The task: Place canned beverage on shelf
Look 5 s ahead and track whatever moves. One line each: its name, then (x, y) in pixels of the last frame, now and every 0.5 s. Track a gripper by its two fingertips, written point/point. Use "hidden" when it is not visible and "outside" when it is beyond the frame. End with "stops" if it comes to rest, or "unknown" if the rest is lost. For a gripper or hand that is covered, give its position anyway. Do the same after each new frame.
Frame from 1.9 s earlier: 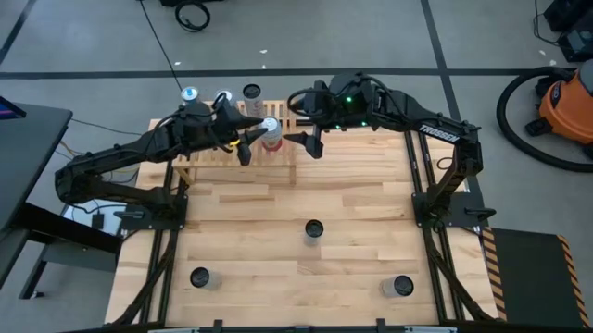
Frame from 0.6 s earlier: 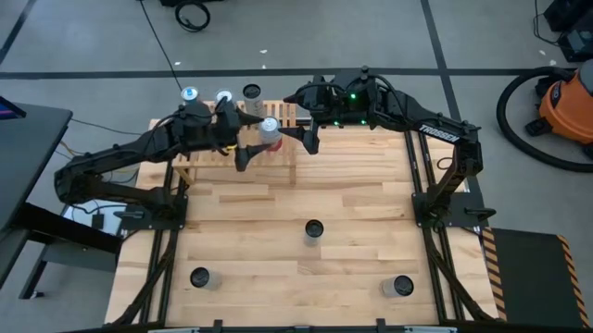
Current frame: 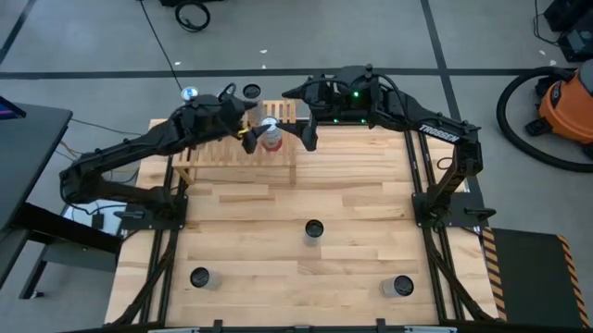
red and white can with silver lid: (271, 134) (271, 134) (270, 133) (270, 133) (255, 131) (240, 129) (225, 127) stops
robot's left gripper: (258, 106)/(271, 125) (265, 109)/(278, 129) (267, 113)/(279, 132) (268, 116)/(278, 132) (258, 115)/(268, 131) (233, 113)/(245, 128) (221, 110)/(234, 124) (224, 113)/(237, 126) stops

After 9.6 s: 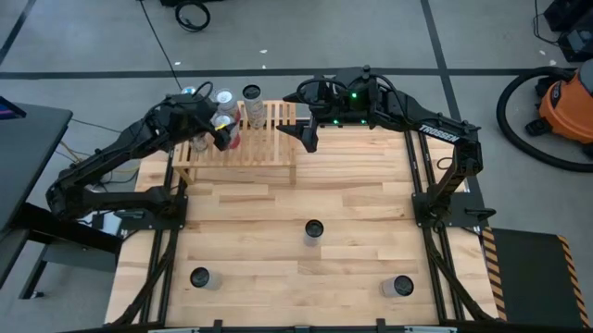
robot's left gripper: (220, 105)/(237, 123) (227, 109)/(241, 129) (223, 117)/(235, 138) (217, 125)/(225, 147) (219, 130)/(227, 153) (217, 136)/(225, 158) stops
robot's right gripper: (276, 127)/(283, 100) (276, 127)/(283, 100) (273, 122)/(280, 95) (276, 142)/(278, 116) (285, 207)/(276, 178) (301, 238)/(306, 207) (318, 240)/(334, 216) (325, 243)/(344, 225) (320, 245)/(340, 227) (309, 234)/(329, 219) (302, 222)/(322, 208)

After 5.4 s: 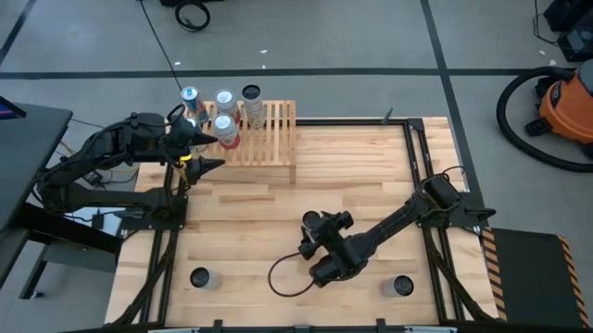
white can with black lid: (311, 225) (309, 226) (307, 227) (307, 228) (307, 228) (306, 227) (304, 224) (297, 190) (298, 140) (300, 102) (291, 108)
robot's right gripper: (302, 226)/(322, 212) (305, 233)/(325, 218) (298, 232)/(317, 216) (295, 234)/(315, 221) (295, 231)/(314, 217) (296, 229)/(312, 216) (298, 226)/(310, 216) (288, 193)/(300, 181) (285, 130)/(298, 119) (290, 90)/(303, 80) (279, 102)/(291, 92)

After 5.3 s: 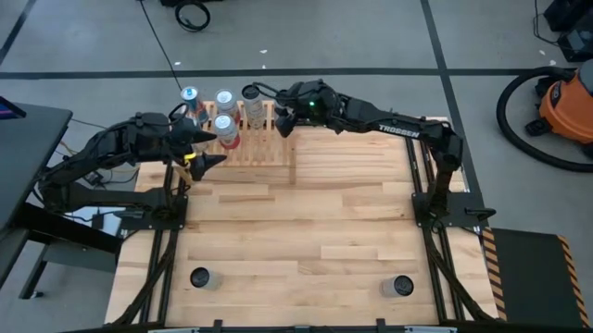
robot's right gripper: (276, 108)/(287, 98) (276, 109)/(287, 99) (276, 112)/(287, 102) (275, 112)/(287, 100) (271, 109)/(285, 96) (270, 103)/(284, 89) (283, 105)/(290, 86) (291, 110)/(293, 90) (291, 113)/(293, 93) (288, 112)/(290, 92) (284, 113)/(288, 93)

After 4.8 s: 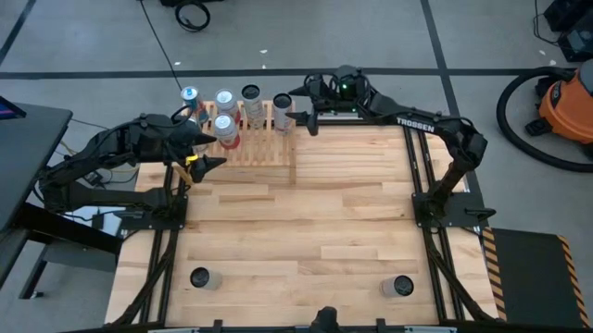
robot's right gripper: (285, 114)/(288, 94) (280, 111)/(285, 93) (279, 111)/(284, 96) (276, 107)/(285, 93) (274, 107)/(285, 95) (275, 106)/(287, 94) (276, 104)/(288, 93) (273, 107)/(286, 94) stops

